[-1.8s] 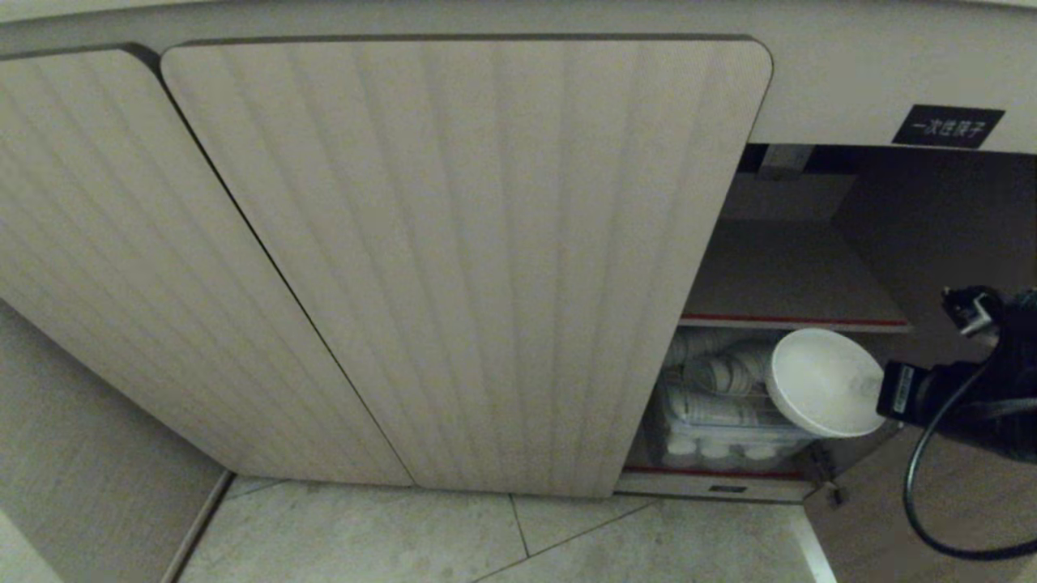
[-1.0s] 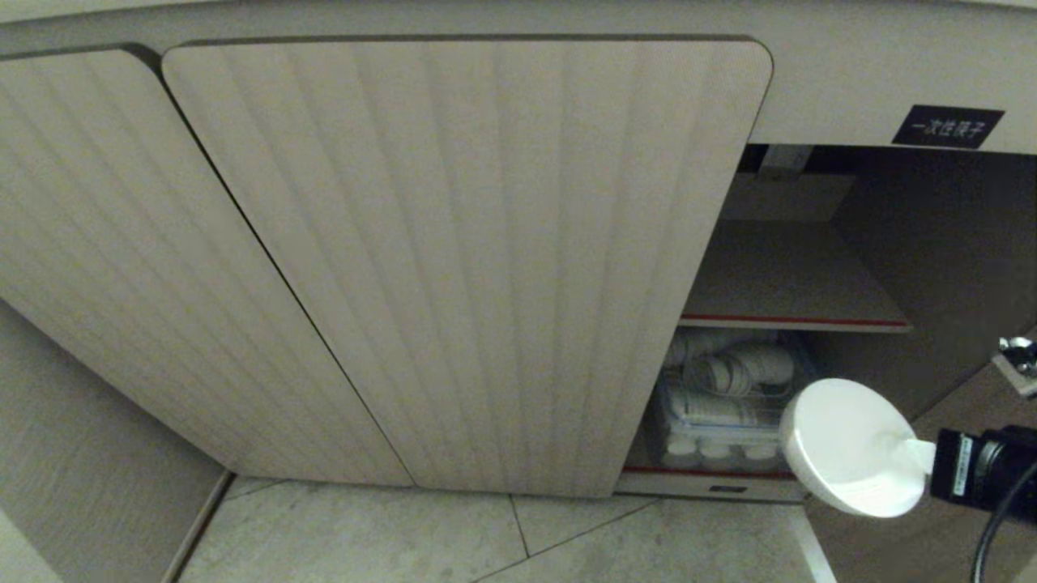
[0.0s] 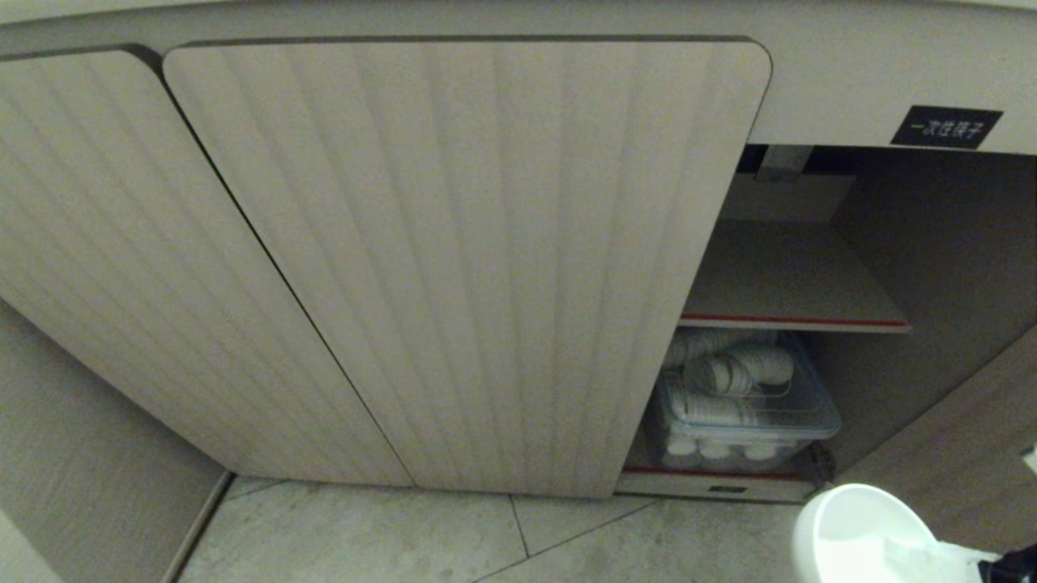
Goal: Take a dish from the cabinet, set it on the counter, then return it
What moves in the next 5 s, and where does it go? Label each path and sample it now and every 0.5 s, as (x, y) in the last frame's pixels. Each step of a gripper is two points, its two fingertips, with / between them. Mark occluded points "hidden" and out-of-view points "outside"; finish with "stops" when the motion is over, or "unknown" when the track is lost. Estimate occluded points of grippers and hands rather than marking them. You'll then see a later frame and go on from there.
white bowl: (870, 552) (869, 570) stops
robot's right gripper: (892, 544)/(897, 543) (895, 581)/(900, 580) outside outside outside outside outside stops

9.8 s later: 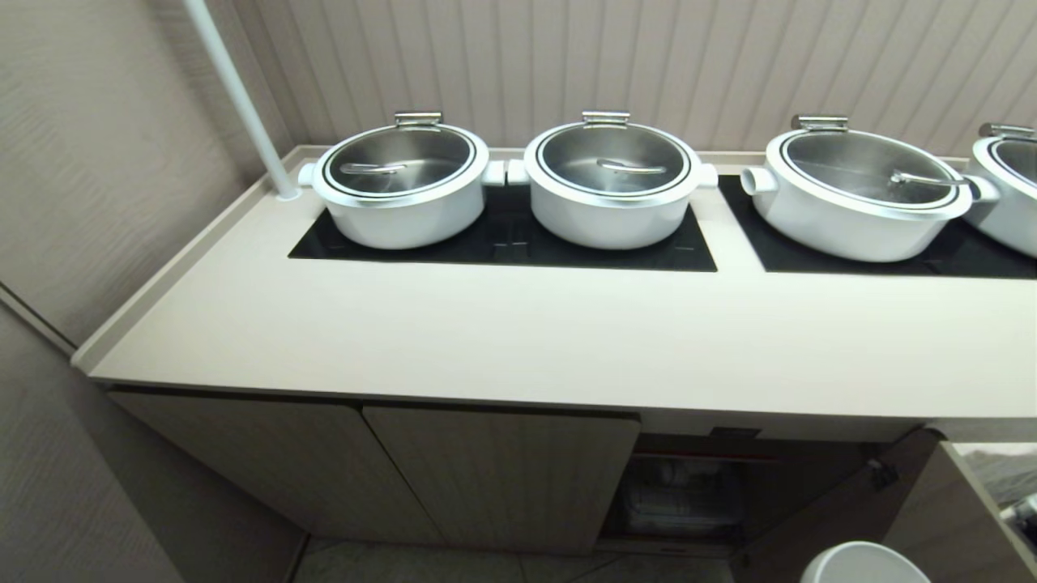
white bowl: (865, 575) (865, 574) (864, 574) (864, 573) (864, 575) (865, 576) (868, 568) (870, 558) (851, 517) (832, 475) (810, 436)
robot's right gripper: outside outside outside outside outside outside outside (902, 555)/(908, 553) (885, 501)/(891, 500) (864, 462)/(870, 461) (835, 428)/(840, 428)

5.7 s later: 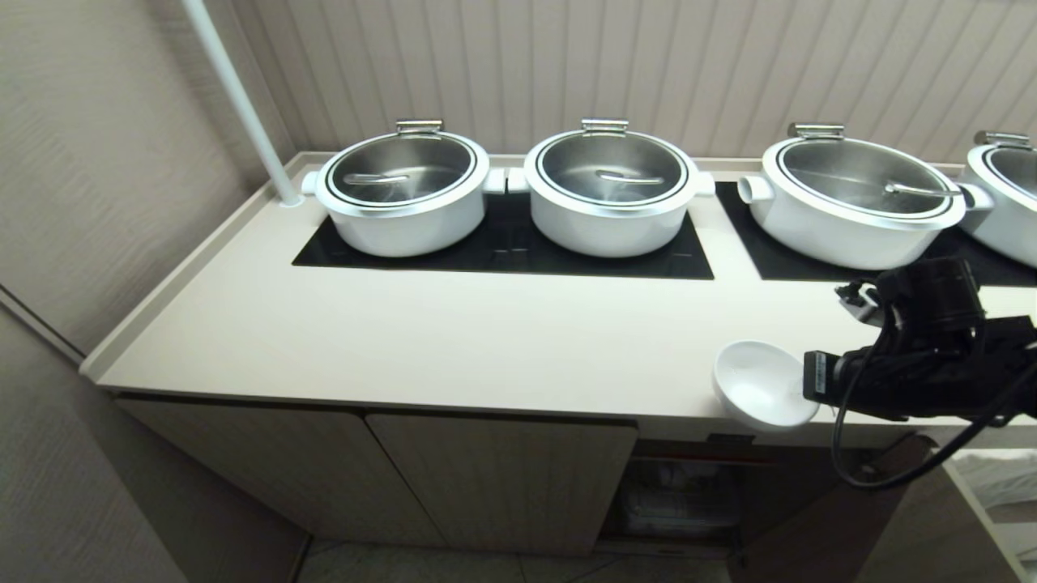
white bowl: (766, 387) (750, 352) (743, 342) (737, 333) stops
robot's right gripper: (794, 389)/(799, 390) (778, 361)/(783, 363) (771, 335)/(776, 337) (763, 336)/(768, 338) (763, 338)/(768, 340) (763, 339)/(768, 342) (751, 337)/(783, 351) (741, 330)/(796, 354) (742, 327)/(806, 354) (750, 312)/(821, 336) (780, 306)/(816, 316)

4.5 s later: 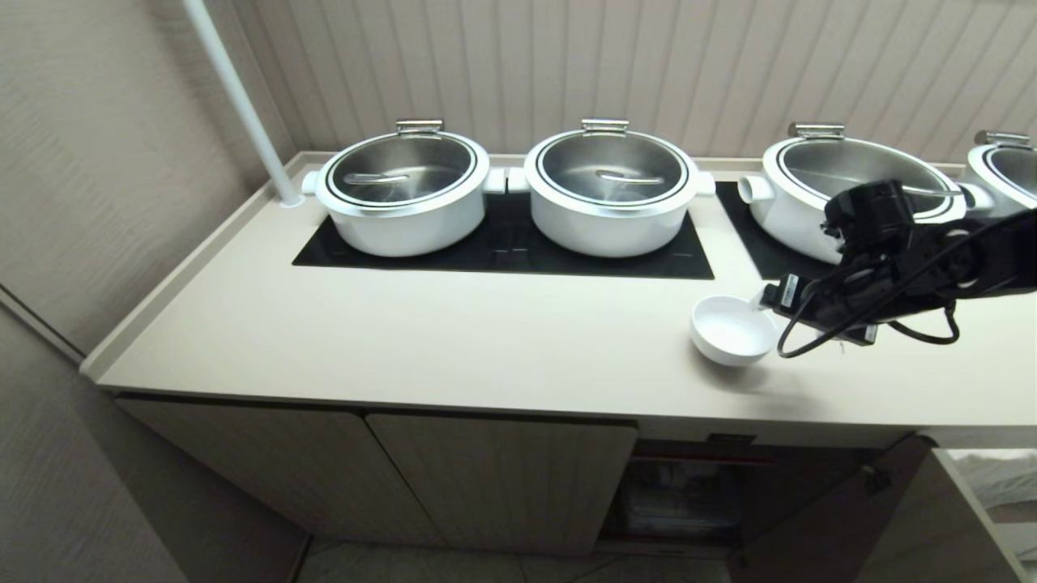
robot's right gripper: (751, 310)/(822, 334) (782, 307)/(815, 316) (819, 326)/(822, 327) (851, 340)/(854, 341) (886, 374)/(890, 375) (935, 500)/(939, 500) outside outside outside stops

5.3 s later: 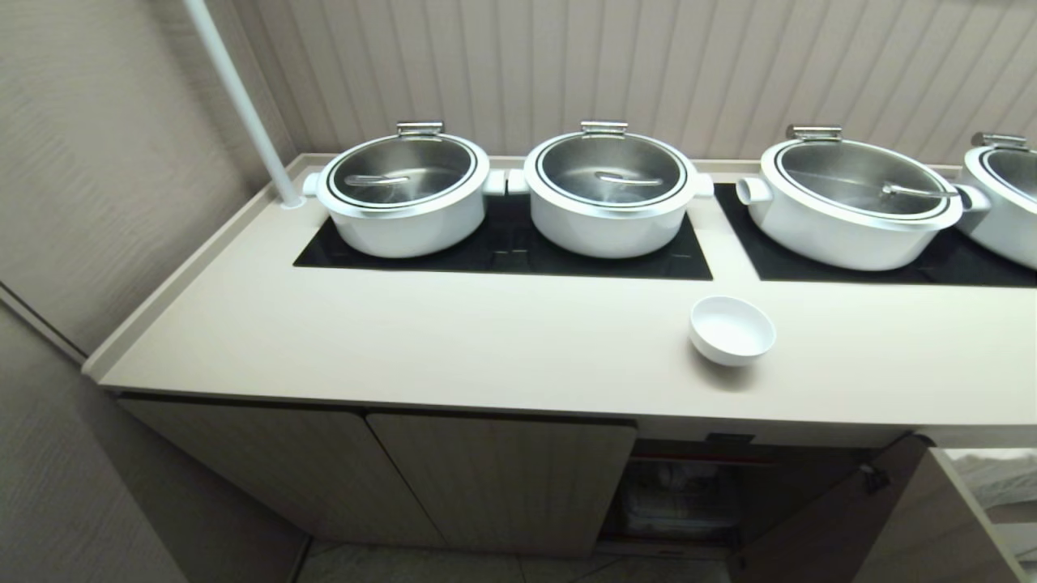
robot's right gripper: outside outside outside (1023, 530)/(1027, 530) (971, 418)/(975, 418) (887, 309)/(890, 309) (825, 260)/(827, 260) (798, 281)/(801, 281) (780, 300)/(782, 300) (779, 308)/(781, 308) (766, 310)/(792, 312)

